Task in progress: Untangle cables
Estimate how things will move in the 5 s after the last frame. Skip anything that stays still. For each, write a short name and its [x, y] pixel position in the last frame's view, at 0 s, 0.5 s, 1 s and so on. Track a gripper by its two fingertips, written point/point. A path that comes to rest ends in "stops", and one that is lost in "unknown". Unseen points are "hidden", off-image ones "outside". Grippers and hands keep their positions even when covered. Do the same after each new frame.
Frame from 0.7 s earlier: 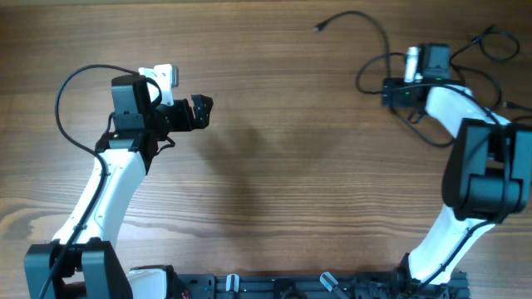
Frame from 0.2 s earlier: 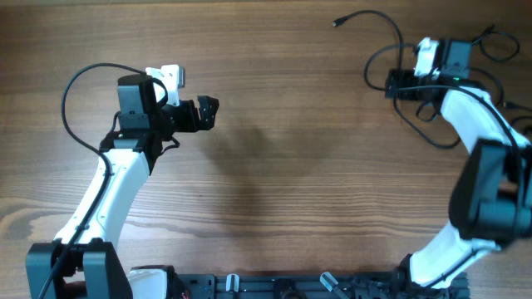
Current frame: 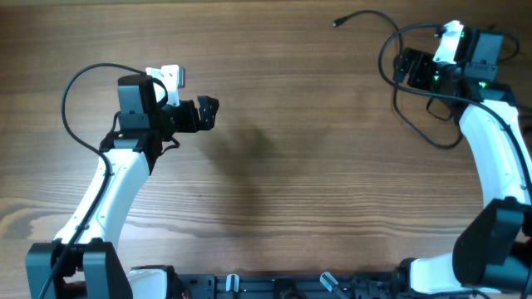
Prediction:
robot's left gripper: [183, 103]/[217, 103] [183, 103]/[217, 103] [177, 81]/[218, 88] [136, 125]/[180, 128] [146, 160]/[184, 156] stops
robot's right gripper: [396, 60]/[433, 69] [396, 57]/[431, 73] [396, 57]/[431, 73] [396, 57]/[430, 73] [396, 57]/[430, 73] [396, 57]/[430, 73] [404, 53]/[441, 69] [412, 44]/[457, 48] [395, 132]/[437, 132] [388, 151]/[433, 151] [386, 152]/[432, 150]

